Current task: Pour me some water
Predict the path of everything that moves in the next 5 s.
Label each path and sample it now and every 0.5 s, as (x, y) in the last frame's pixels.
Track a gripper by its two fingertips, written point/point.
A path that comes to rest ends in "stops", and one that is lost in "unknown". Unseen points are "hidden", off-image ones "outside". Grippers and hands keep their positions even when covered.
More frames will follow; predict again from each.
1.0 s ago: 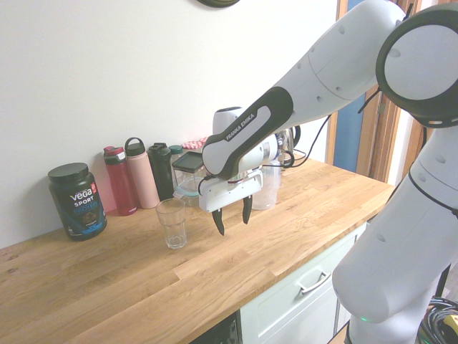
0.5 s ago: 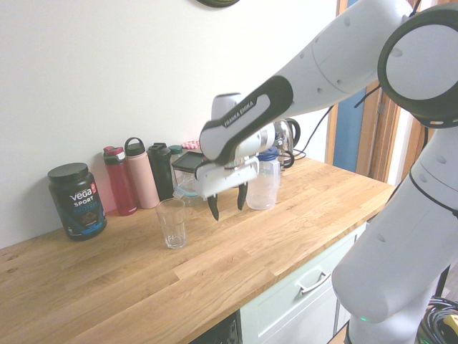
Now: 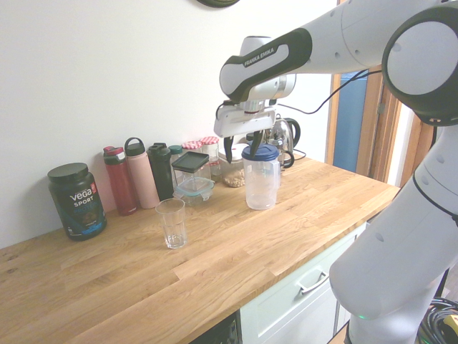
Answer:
clear pitcher with blue lid: (261, 177) (261, 177) (261, 177) (261, 177) (261, 177) (261, 176) (261, 173) (261, 170) (248, 176) (230, 184) (220, 183)
robot gripper: (230, 163)/(252, 156) (258, 154)/(278, 149) (266, 170)/(286, 164) (260, 179)/(281, 172) (265, 179)/(279, 172) (268, 175)/(278, 170) (271, 168)/(278, 164) (274, 161)/(278, 158) (263, 163)/(265, 160) (243, 169)/(245, 167) (231, 168)/(233, 165)

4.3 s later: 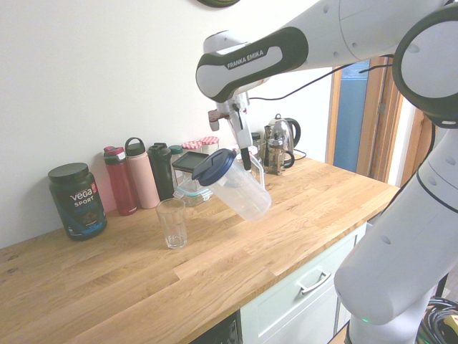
clear pitcher with blue lid: (233, 185) (224, 183) (214, 182) (208, 177) (209, 165) (209, 153) (236, 146) (256, 145) (259, 159) (260, 172) (259, 176)
robot gripper: (248, 170)/(249, 167) (235, 169)/(237, 166) (222, 167)/(224, 164) (215, 162)/(217, 160) (219, 151)/(222, 148) (223, 140)/(225, 137) (249, 137)/(252, 135) (268, 140)/(272, 138) (271, 156)/(275, 154) (271, 170)/(276, 168) (272, 176)/(276, 174)

